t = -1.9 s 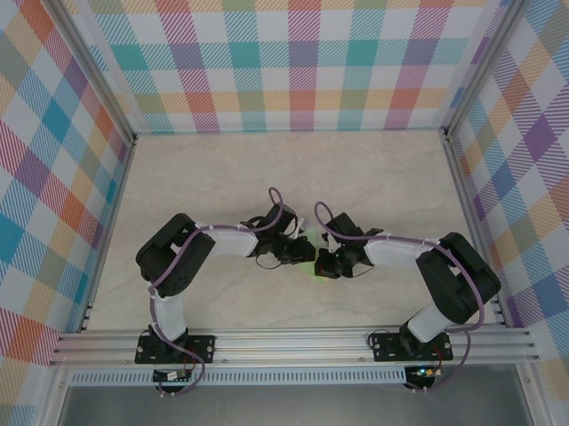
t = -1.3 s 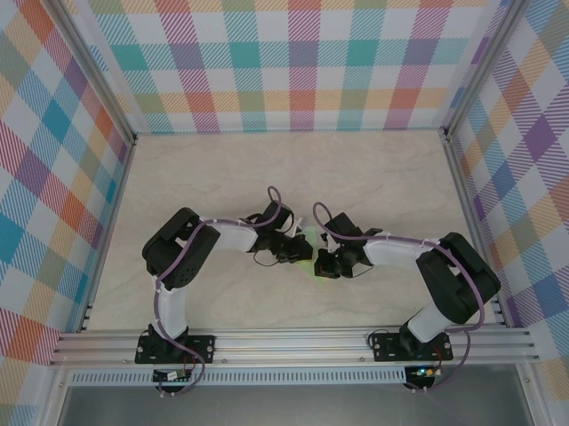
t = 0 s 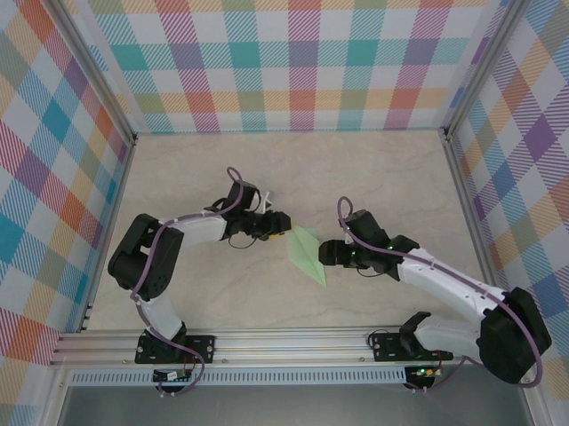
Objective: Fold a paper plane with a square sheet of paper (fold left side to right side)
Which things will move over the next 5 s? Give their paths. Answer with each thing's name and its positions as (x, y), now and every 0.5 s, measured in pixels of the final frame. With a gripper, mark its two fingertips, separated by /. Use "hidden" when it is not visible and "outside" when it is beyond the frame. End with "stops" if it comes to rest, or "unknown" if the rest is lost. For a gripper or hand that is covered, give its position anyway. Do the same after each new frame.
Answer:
light green folded paper: (307, 253) (308, 253) (309, 253) (303, 204) (305, 194) (308, 204) (306, 211) (306, 218) (310, 226) (311, 236) (311, 247)
robot's left gripper: (284, 232)/(293, 228) (299, 240)/(307, 236) (311, 226)/(311, 226) (297, 174)/(297, 174) (302, 171)/(302, 171) (307, 183)/(307, 183) (299, 193)/(308, 191) (237, 189)/(259, 189) (196, 198)/(224, 194) (203, 202)/(231, 200) (205, 204)/(233, 202)
robot's right gripper: (322, 255)/(341, 256) (329, 256)/(354, 257) (338, 245)/(360, 253) (334, 230)/(342, 234) (308, 223)/(310, 220) (306, 216)/(307, 214) (308, 219)/(309, 219) (302, 231)/(304, 230) (321, 225)/(322, 224) (326, 233)/(327, 231) (313, 256)/(319, 245)

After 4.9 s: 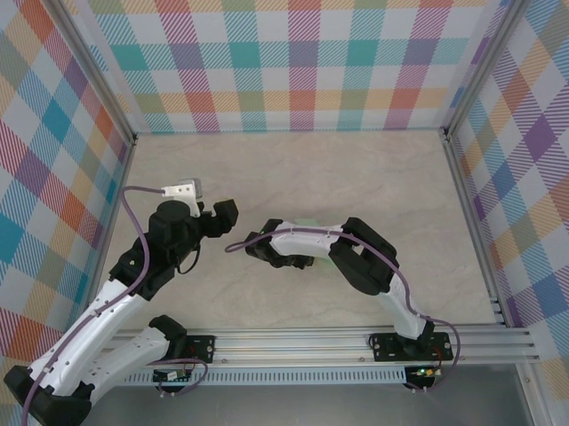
light green folded paper: (311, 245) (310, 253) (310, 253) (310, 253) (311, 255) stops
robot's left gripper: (204, 204)/(232, 201) (223, 212)/(248, 209) (273, 242)/(292, 237) (296, 241)/(308, 236) (304, 240)/(304, 240) (306, 239)/(306, 239) (308, 241)/(308, 241) (308, 242)/(308, 242) (306, 238)/(312, 237) (283, 223)/(297, 225) (281, 249)/(297, 257)
robot's right gripper: (317, 249)/(321, 240) (298, 265)/(322, 242) (339, 245)/(370, 242) (339, 246)/(368, 246) (336, 242)/(353, 246) (326, 236)/(335, 239) (321, 236)/(325, 239) (321, 237)/(323, 238) (325, 237)/(326, 237) stops

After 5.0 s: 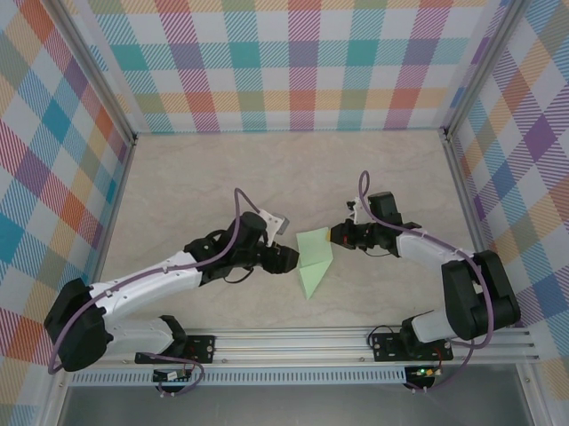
light green folded paper: (314, 258) (314, 258) (314, 257) (315, 256) (315, 256) (316, 254) (317, 253) (319, 250) stops
robot's left gripper: (281, 249)/(297, 257) (304, 273)/(320, 284) (304, 272)/(321, 281) (305, 273)/(316, 279) (308, 274)/(316, 278) (311, 276)/(311, 276) (322, 265)/(322, 265) (322, 263)/(322, 263) (322, 257)/(322, 257) (320, 260)/(320, 260) (318, 262)/(318, 262)
robot's right gripper: (327, 238)/(327, 238) (327, 242)/(327, 242) (325, 238)/(325, 238) (326, 240)/(326, 240) (327, 240)/(327, 241) (326, 233)/(335, 236) (349, 222)/(372, 228) (337, 247)/(355, 255) (329, 246)/(342, 252) (323, 242)/(334, 248) (321, 243)/(332, 249)

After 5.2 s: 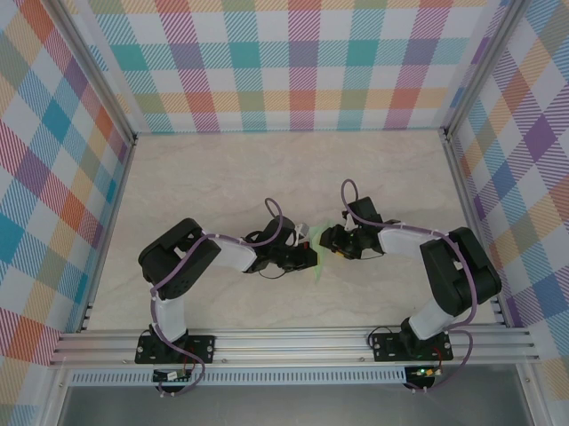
robot's left gripper: (318, 261)/(318, 261) (313, 258)/(319, 257) (305, 247)/(313, 243) (311, 243)/(316, 241) stops
robot's right gripper: (321, 244)/(332, 250) (321, 245)/(332, 250) (321, 245)/(332, 250) (321, 245)/(332, 250) (325, 230)/(341, 240) (312, 211)/(332, 226) (307, 215)/(328, 230) (306, 215)/(328, 230) (305, 216)/(327, 230) (305, 216)/(327, 230) (316, 208)/(332, 217)

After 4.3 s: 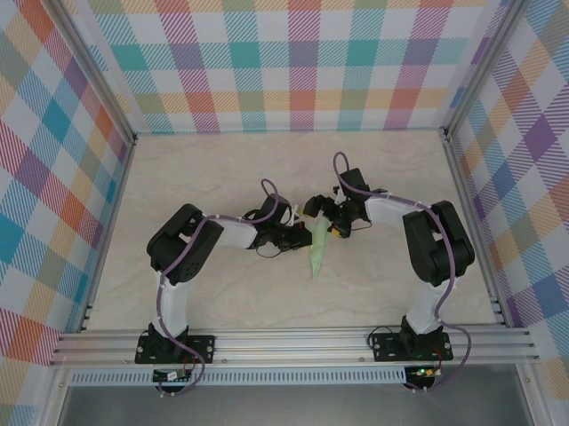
robot's left gripper: (313, 242)/(313, 242) (313, 243)/(313, 243) (313, 243)/(313, 243) (313, 243)/(313, 243) (314, 243)/(314, 243) (313, 243)/(314, 242) (301, 240)/(306, 239) (325, 261)/(328, 261) (322, 262)/(325, 262) (322, 261)/(325, 260) (321, 265)/(323, 265)
robot's right gripper: (305, 216)/(327, 230) (308, 214)/(331, 228) (318, 227)/(323, 229) (315, 236)/(319, 239) (317, 238)/(321, 240) stops

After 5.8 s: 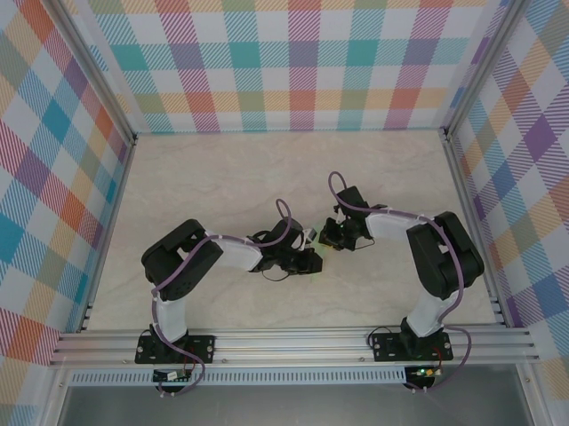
robot's left gripper: (321, 270)/(323, 270) (321, 270)/(321, 270) (321, 270)/(321, 270) (321, 270)/(321, 270) (321, 269)/(321, 269) (320, 268)/(320, 268) (319, 269)/(319, 269) (318, 271)/(318, 271) (314, 275)/(314, 275) (308, 283)/(308, 283) (311, 277)/(311, 277)
robot's right gripper: (321, 242)/(323, 244) (323, 241)/(325, 242) (317, 249)/(318, 250) (318, 247)/(320, 247) (324, 233)/(326, 234) (330, 218)/(332, 219) (334, 208)/(336, 209) (314, 237)/(316, 238) stops

